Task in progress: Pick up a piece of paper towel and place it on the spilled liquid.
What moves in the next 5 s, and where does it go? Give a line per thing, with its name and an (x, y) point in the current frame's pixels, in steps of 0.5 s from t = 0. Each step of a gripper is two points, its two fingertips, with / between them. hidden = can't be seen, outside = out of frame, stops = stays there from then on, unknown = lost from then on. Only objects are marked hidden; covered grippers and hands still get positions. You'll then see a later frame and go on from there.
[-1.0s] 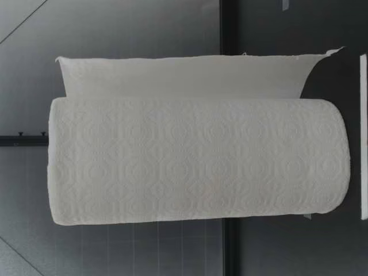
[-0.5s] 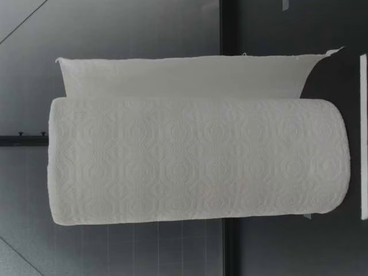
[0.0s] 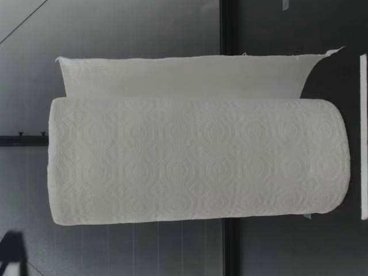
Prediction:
white paper towel sheet: (185, 85) (185, 85) (185, 85) (185, 85) (185, 84) (189, 78) (213, 64) (253, 37) (271, 18) (274, 4) (264, 8)
left gripper: (17, 232)/(11, 233) (47, 206)/(52, 210) (51, 207)/(59, 211) (53, 207)/(62, 211) (53, 207)/(62, 211) (56, 209)/(64, 213) (59, 210)/(67, 214) (61, 206)/(68, 210) (61, 206)/(68, 210) (61, 207)/(68, 211) (61, 209)/(68, 213)
right gripper: outside outside (125, 54)/(129, 51) (125, 74)/(134, 61) (118, 92)/(128, 73) (120, 73)/(123, 70) (143, 57)/(146, 55) outside outside outside outside

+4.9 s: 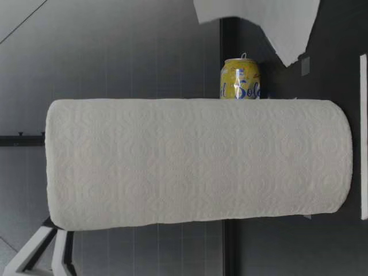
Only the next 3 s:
white paper towel sheet: (265, 7) (262, 14) (259, 20) (263, 20) (271, 21) stops
left gripper: (61, 209)/(68, 213) (61, 212)/(68, 215) (61, 214)/(68, 218) (61, 215)/(68, 219) (17, 224)/(14, 226) outside outside
right gripper: outside outside (238, 19)/(141, 34) (219, 23)/(116, 26) (148, 32)/(124, 31) outside outside

